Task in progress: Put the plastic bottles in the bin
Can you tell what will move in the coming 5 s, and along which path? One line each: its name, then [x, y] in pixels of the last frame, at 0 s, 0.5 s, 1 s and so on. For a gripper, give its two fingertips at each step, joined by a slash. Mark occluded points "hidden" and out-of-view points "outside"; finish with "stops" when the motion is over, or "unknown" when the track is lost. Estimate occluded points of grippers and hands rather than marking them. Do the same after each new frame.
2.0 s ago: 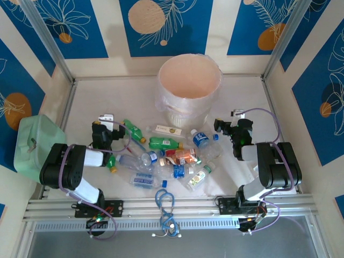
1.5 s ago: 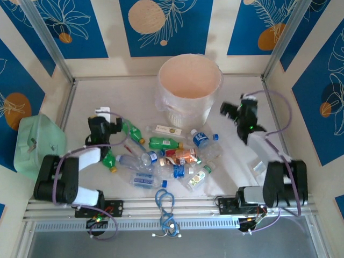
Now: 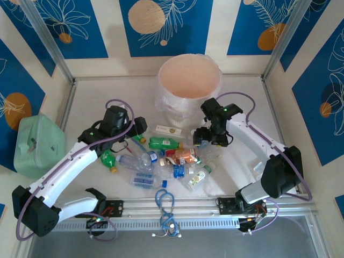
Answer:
clear bottle with blue label and white cap: [204, 144] [204, 144] [205, 144] [205, 144] [192, 130] [187, 100] [192, 66] hidden hidden hidden hidden
robot's left gripper: [128, 128]/[143, 123] [128, 129]/[143, 123] [127, 131]/[142, 125] [127, 131]/[141, 124] [125, 130]/[139, 123] [123, 131]/[136, 123] [128, 134]/[140, 125] [130, 134]/[142, 125] [140, 134]/[147, 124] [144, 131]/[150, 122] [145, 135]/[150, 126]
robot's right gripper: [199, 144]/[217, 145] [200, 148]/[216, 148] [201, 148]/[214, 148] [202, 148]/[214, 148] [190, 145]/[202, 143] [182, 90]/[193, 91] [188, 71]/[200, 76] [191, 71]/[206, 79] [191, 104]/[208, 107] [198, 113]/[215, 117] [203, 115]/[220, 119]

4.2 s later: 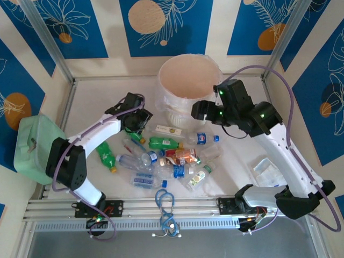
clear square bottle with cream label: [167, 131] [167, 131] [167, 131] [167, 131] [168, 132] [168, 131] [162, 133] [160, 129] [168, 113] [175, 93] [175, 87]
green bottle with yellow cap: [133, 131] [133, 131] [134, 128] [134, 125] [132, 123] stops
green bottle with yellow cap: [165, 144] [165, 144] [165, 144] [165, 144] [165, 144] [165, 144] [165, 140] [166, 137] stops
robot's left gripper: [143, 128]/[149, 119] [145, 132]/[150, 123] [146, 134]/[151, 124] [147, 132]/[151, 124] [147, 134]/[151, 127] [148, 131]/[150, 125] [142, 126]/[144, 121] [134, 117]/[138, 113] [153, 92]/[155, 89] [158, 65]/[157, 64] [161, 58]/[159, 58]
robot's right gripper: [196, 111]/[212, 114] [200, 114]/[217, 118] [203, 116]/[220, 121] [204, 116]/[220, 121] [206, 115]/[222, 120] [207, 116]/[223, 121] [211, 116]/[226, 122] [203, 116]/[216, 123] [185, 104]/[198, 109] [182, 104]/[189, 110] [184, 104]/[187, 107]

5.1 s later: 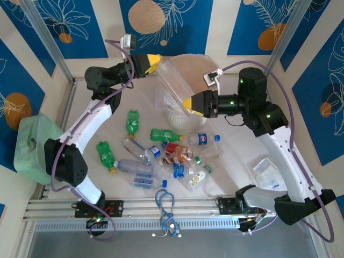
clear square bottle with cream label: [174, 86] [176, 81] [166, 74] [163, 74] [162, 76] [162, 77] [162, 78] [163, 79] [164, 78] [163, 77] [162, 69]
robot's left gripper: [161, 58]/[159, 58] [160, 62]/[156, 56] [160, 78]/[158, 74] [164, 71]/[161, 70] [166, 68]/[163, 67] [166, 70]/[163, 68] [166, 71]/[163, 69] [166, 73]/[163, 70] [162, 74]/[161, 71] [165, 75]/[163, 71] [164, 73]/[166, 70]
robot's right gripper: [183, 104]/[186, 106] [183, 100]/[187, 103] [173, 93]/[177, 95] [168, 91]/[172, 95] [165, 94]/[169, 97] [165, 93]/[168, 97] [165, 94]/[168, 99] [165, 95]/[168, 99] [166, 94]/[169, 99] [164, 95]/[167, 100] [172, 93]/[181, 103]

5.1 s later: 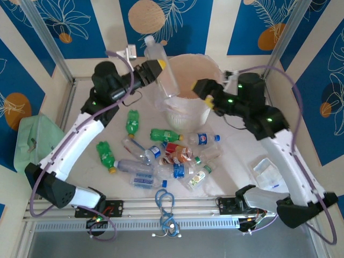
clear square bottle with cream label: [162, 68] [171, 69] [181, 71] hidden hidden hidden hidden hidden hidden hidden hidden
robot's left gripper: [159, 66]/[164, 63] [171, 46]/[180, 43] [175, 68]/[186, 67] [174, 74]/[189, 72] [169, 69]/[187, 66] [121, 85]/[142, 82] [117, 125]/[133, 117] [121, 123]/[136, 115] stops
robot's right gripper: [192, 88]/[204, 99] [221, 108]/[234, 121] [224, 114]/[237, 127] [225, 116]/[238, 129] [225, 117]/[238, 131] [211, 137]/[226, 147] [189, 145]/[202, 155] [182, 146]/[195, 156] [180, 148]/[192, 157] [181, 150]/[190, 157] [183, 145]/[191, 151]

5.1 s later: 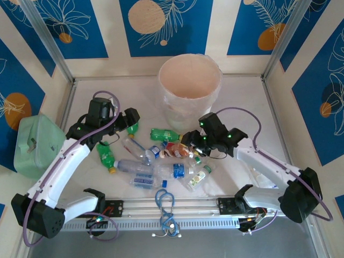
orange-label bottle: [178, 151] [184, 116] [189, 82] [191, 85] [190, 95] [181, 93] [185, 102] [185, 102] [185, 102] [185, 102] hidden
green bottle with yellow cap: [106, 156] [106, 156] [106, 156] [106, 156] [106, 156] [106, 156] [106, 156] [106, 157] [106, 157] [106, 157] [122, 144]
robot's left gripper: [122, 124]/[137, 116] [122, 115]/[138, 106] [122, 115]/[138, 106] [122, 115]/[138, 107] [118, 118]/[134, 110] [95, 141]/[112, 132] [95, 157]/[110, 148] [99, 163]/[112, 153] [101, 161]/[113, 152] [101, 161]/[112, 153] [99, 152]/[109, 145]
robot's right gripper: [183, 143]/[192, 149] [185, 120]/[194, 124] [199, 73]/[207, 80] [202, 67]/[209, 76] [203, 60]/[213, 72] [190, 83]/[203, 91] [178, 123]/[192, 128] [176, 124]/[190, 128] [175, 126]/[190, 131] [178, 124]/[192, 129] [182, 121]/[195, 127]

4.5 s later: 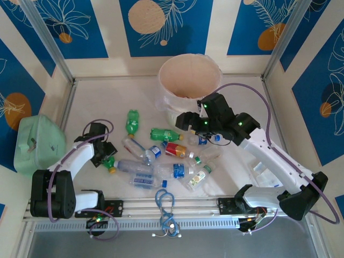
green bottle with yellow cap: [106, 157] [123, 143] [140, 128] [156, 116] [164, 115] [166, 115] [167, 115] [172, 107] [169, 106] [172, 93] [175, 78]
robot's left gripper: [101, 161]/[112, 153] [99, 152]/[109, 145] [115, 123]/[124, 118] [154, 115]/[161, 117] [165, 114]/[170, 118] [166, 115]/[170, 118] [167, 114]/[171, 118] [166, 112]/[172, 117] [170, 112]/[174, 116] [171, 112]/[174, 114] [168, 77]/[176, 77]
robot's right gripper: [178, 124]/[192, 129] [182, 121]/[195, 127] [182, 120]/[195, 126] [181, 103]/[193, 110] [164, 100]/[176, 104] [163, 101]/[174, 105] [165, 101]/[174, 104] [174, 91]/[182, 95] [171, 91]/[177, 96] [171, 89]/[179, 95] [213, 98]/[227, 109]

